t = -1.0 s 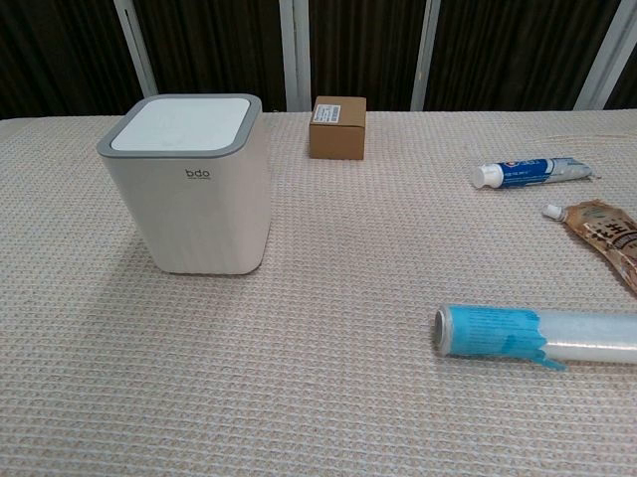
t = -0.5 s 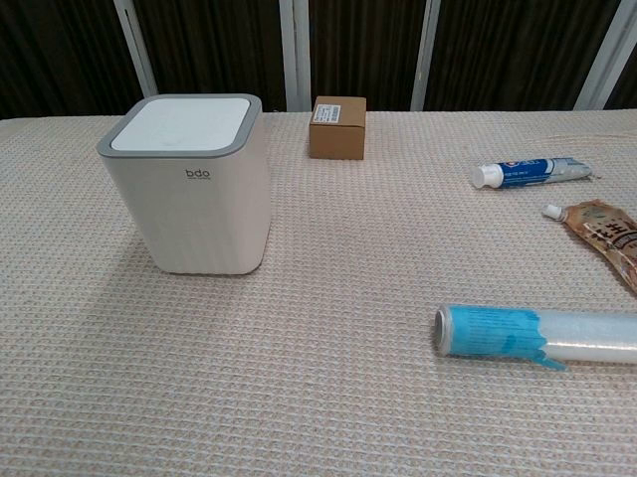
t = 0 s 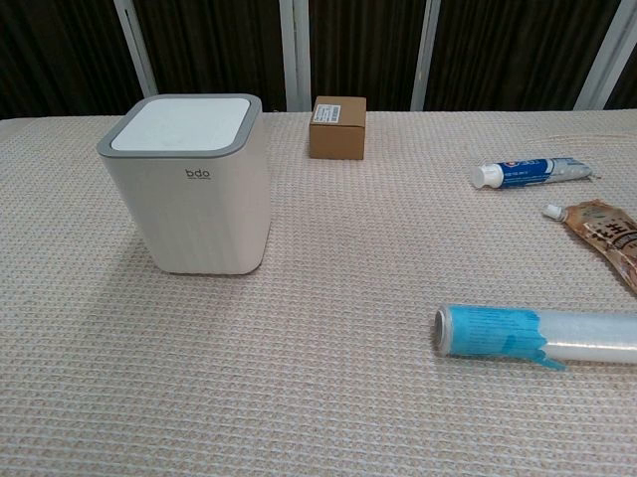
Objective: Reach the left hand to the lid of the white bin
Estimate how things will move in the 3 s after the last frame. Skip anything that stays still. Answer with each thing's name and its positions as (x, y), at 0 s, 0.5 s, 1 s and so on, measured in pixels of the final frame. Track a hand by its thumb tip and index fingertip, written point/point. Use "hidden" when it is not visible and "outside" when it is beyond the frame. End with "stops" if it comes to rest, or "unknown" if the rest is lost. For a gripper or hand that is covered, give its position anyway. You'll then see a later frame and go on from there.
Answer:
white bin lid: (182, 124) (182, 124) (182, 124) (182, 124) (184, 125) (184, 108) (178, 80)
left robot hand: outside outside outside (0, 161)/(155, 117) (1, 184)/(178, 143) (2, 151)/(167, 104) (0, 95)/(140, 45)

